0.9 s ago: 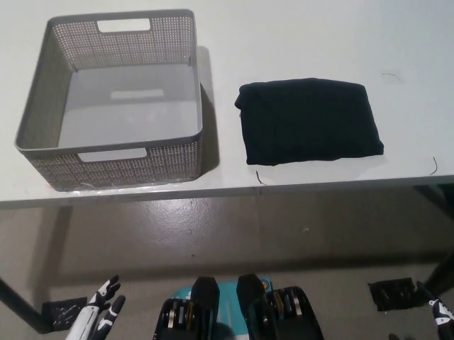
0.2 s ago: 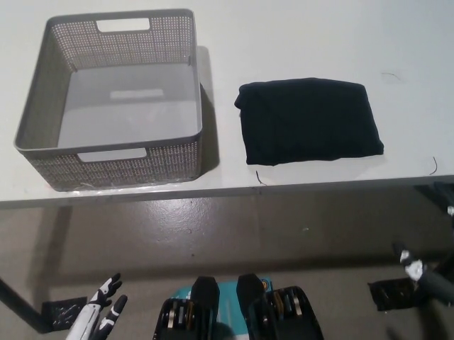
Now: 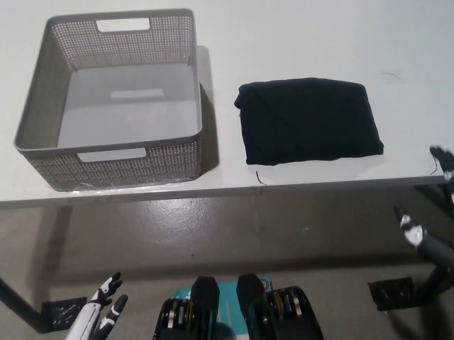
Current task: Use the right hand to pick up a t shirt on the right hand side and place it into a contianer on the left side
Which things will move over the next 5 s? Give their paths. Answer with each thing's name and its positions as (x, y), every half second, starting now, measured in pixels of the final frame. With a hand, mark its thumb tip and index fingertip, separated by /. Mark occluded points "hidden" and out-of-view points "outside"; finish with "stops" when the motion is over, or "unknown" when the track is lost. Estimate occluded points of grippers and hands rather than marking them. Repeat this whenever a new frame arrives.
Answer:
black folded t-shirt: (309, 120) (309, 120) (309, 120) (309, 120) (309, 120) (309, 120) (309, 120) (309, 121) (310, 123) (286, 49) (210, 9)
left hand: (126, 295)/(119, 273) (127, 290)/(121, 266) (128, 290)/(123, 266) (131, 286)/(126, 262) (132, 285)/(128, 261) (135, 284)/(130, 260) (137, 283)/(133, 258) (137, 282)/(134, 256) (135, 279)/(132, 255) (135, 279)/(132, 255) (146, 284)/(144, 259)
right hand: (397, 208)/(432, 148) (374, 152)/(406, 89) (340, 137)/(365, 74) (314, 159)/(335, 100) (308, 167)/(330, 107) (301, 165)/(323, 105) (298, 161)/(316, 104) (308, 154)/(315, 106) (319, 138)/(325, 105) (303, 50)/(315, 24) (234, 6)/(244, 1)

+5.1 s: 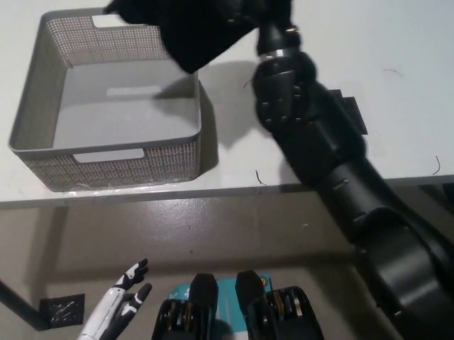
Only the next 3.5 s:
black folded t-shirt: (193, 4) (110, 37) (111, 72) (124, 113) stops
left hand: (149, 285)/(147, 260) (172, 286)/(170, 260) (182, 283)/(180, 256) (184, 285)/(182, 259) (179, 286)/(176, 260) (171, 293)/(168, 268) (147, 296)/(143, 276) (138, 293)/(134, 271)
right hand: (219, 0)/(227, 0) (129, 0)/(143, 0) (106, 21)/(121, 0) (94, 35)/(106, 0) (156, 57)/(179, 0) (285, 109)/(306, 34) (377, 293)/(411, 225) (383, 339)/(403, 294)

